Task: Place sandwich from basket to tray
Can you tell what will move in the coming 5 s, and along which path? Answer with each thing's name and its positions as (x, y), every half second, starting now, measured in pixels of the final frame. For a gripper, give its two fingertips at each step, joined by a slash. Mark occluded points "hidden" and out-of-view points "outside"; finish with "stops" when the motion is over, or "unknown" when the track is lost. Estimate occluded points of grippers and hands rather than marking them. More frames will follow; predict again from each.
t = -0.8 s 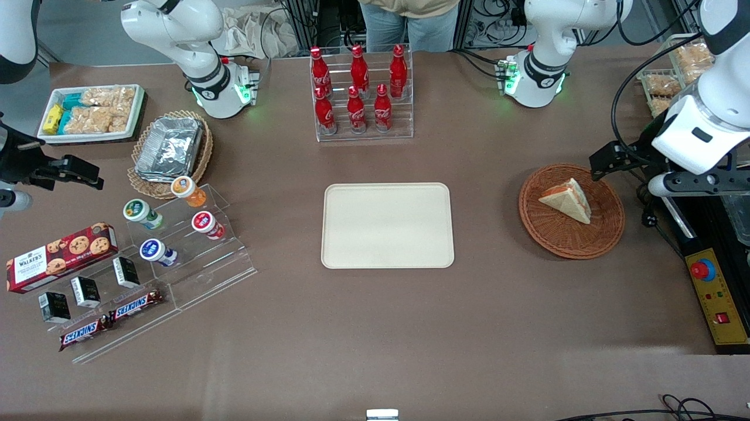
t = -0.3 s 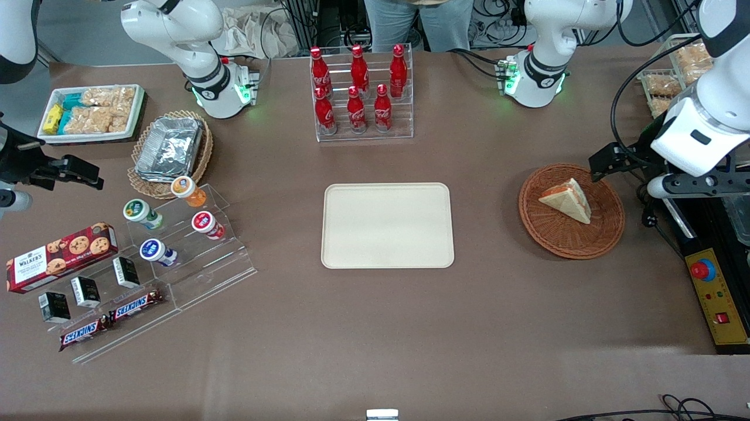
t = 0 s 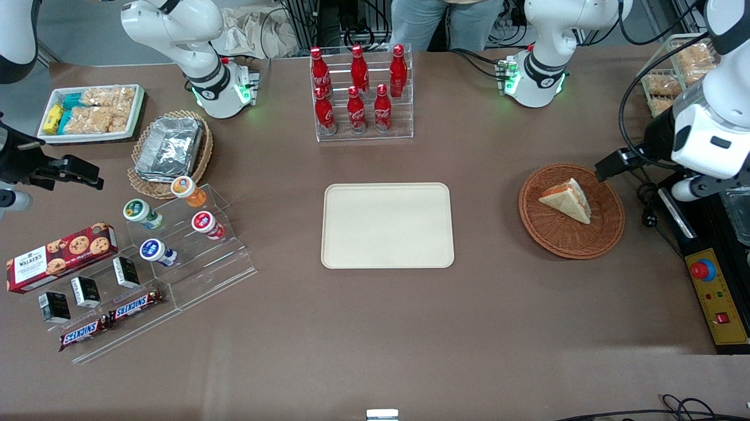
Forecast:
triangular sandwich: (567, 200) (567, 200) (567, 200) (567, 200) (567, 200) (567, 200) (569, 202) (542, 192) (502, 177) (448, 181) (431, 212)
gripper: (599, 178)/(641, 163) (632, 135)/(660, 106) (614, 142)/(632, 110) (584, 182)/(597, 153) (573, 202)/(583, 175) (566, 212)/(574, 186) (566, 211)/(570, 199) (573, 178)/(578, 172) (521, 154)/(530, 150) (437, 168)/(447, 167) (429, 199)/(437, 199)

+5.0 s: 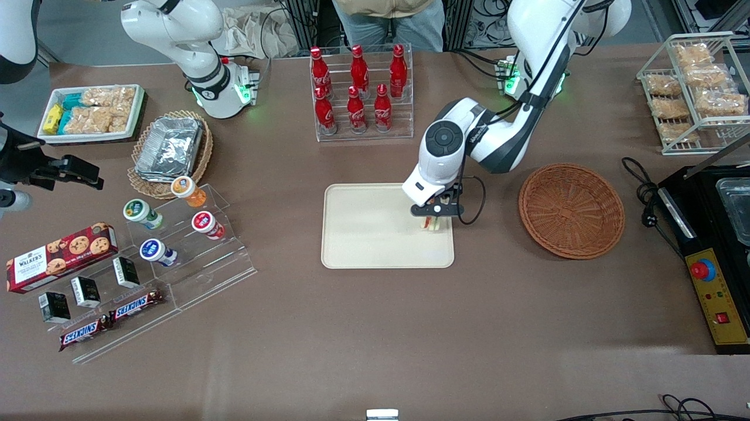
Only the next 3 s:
gripper: (429, 199)/(437, 199) (437, 211)/(445, 211) (435, 213)/(445, 213) (422, 214)/(453, 212) (444, 219)/(483, 213) (548, 210)/(593, 209) unknown

